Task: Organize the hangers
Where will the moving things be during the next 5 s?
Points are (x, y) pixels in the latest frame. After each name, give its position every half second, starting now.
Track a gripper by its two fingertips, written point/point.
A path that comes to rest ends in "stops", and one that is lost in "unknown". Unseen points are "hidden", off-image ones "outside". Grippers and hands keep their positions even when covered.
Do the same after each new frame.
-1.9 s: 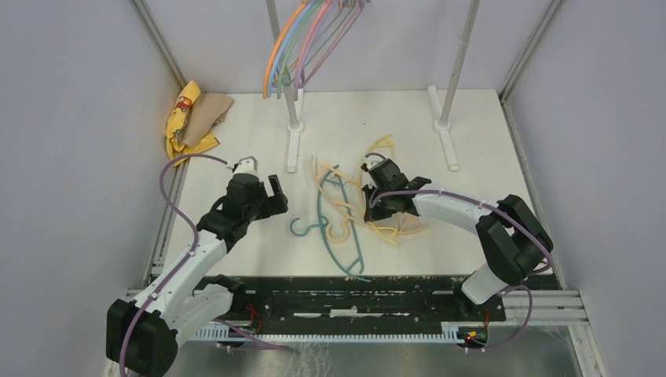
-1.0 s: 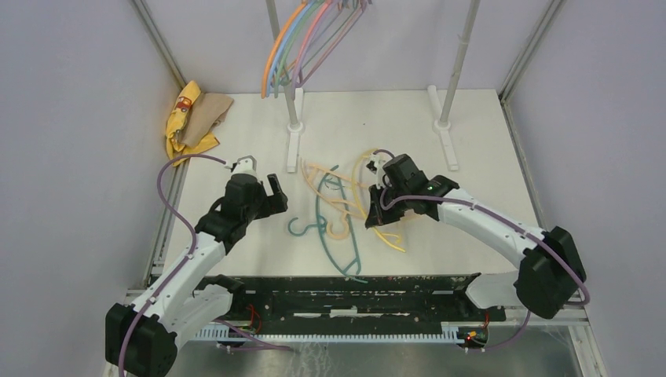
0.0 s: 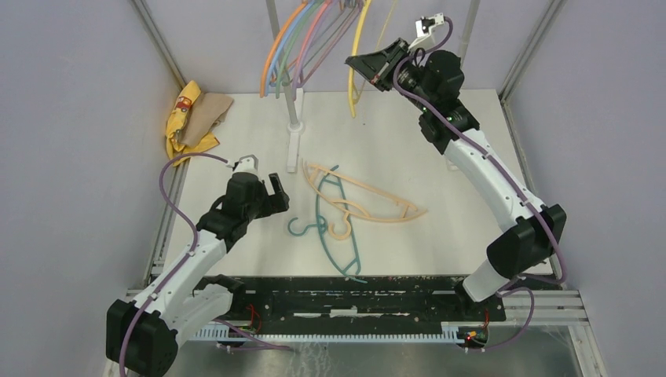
yellow hanger: (366, 48) (355, 44) (346, 44) (335, 46) (329, 45) stops
robot's right gripper: (351, 57)/(351, 57) (340, 46)/(340, 46) (331, 46)/(331, 46) (318, 56)/(319, 57) (326, 74)/(344, 83) (334, 151)/(357, 147) (362, 216)/(375, 210) (369, 230)/(384, 222) (372, 230)/(389, 220) (371, 223)/(387, 209) (368, 218)/(382, 205)

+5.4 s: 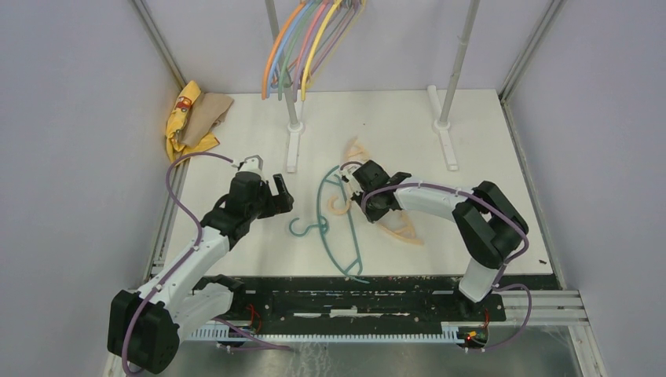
peach plastic hanger: (377, 196) (384, 172) (364, 86) (351, 46) (345, 43) (345, 43) (347, 48) (345, 44) (343, 40) stops
robot's right gripper: (370, 218)/(370, 218) (370, 189)/(370, 189) (355, 91)/(355, 91) (343, 38)/(343, 38) (343, 23)/(343, 23) (342, 34)/(342, 34) (342, 43)/(342, 43) (344, 35)/(344, 35) (342, 18)/(342, 18) (340, 25)/(340, 25) (342, 41)/(353, 59)

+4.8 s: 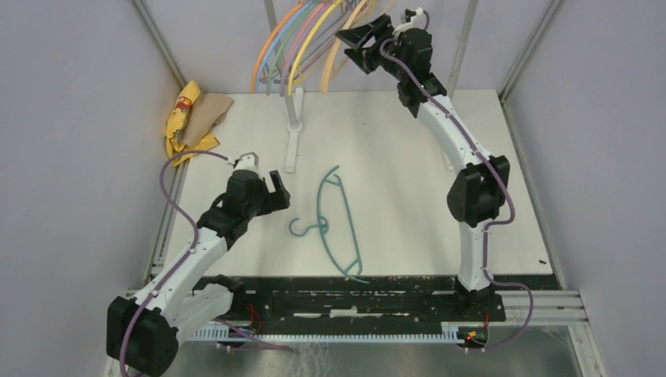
teal plastic hanger: (336, 224) (336, 224) (336, 224) (336, 224) (350, 207) (371, 180) (392, 153) (386, 98) (376, 51) (375, 35) (378, 32)
robot's right gripper: (338, 33)/(345, 49) (360, 50)/(371, 64) (320, 189)/(343, 181) (328, 251)/(342, 238) (329, 259)/(339, 251) (338, 255)/(338, 255) (376, 180)/(376, 180) (367, 80)/(367, 80) (368, 30)/(368, 30) (370, 33)/(370, 33) (373, 27)/(373, 27)

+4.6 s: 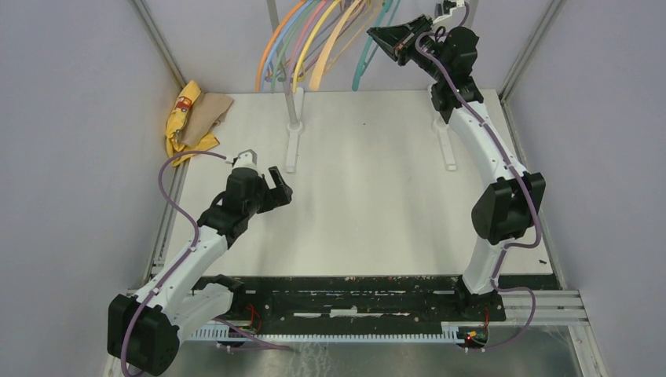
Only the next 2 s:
robot's right gripper: (371, 31)/(371, 31) (373, 28)/(373, 28) (371, 25)/(371, 44) (378, 76)/(393, 90) (410, 156)/(436, 164)

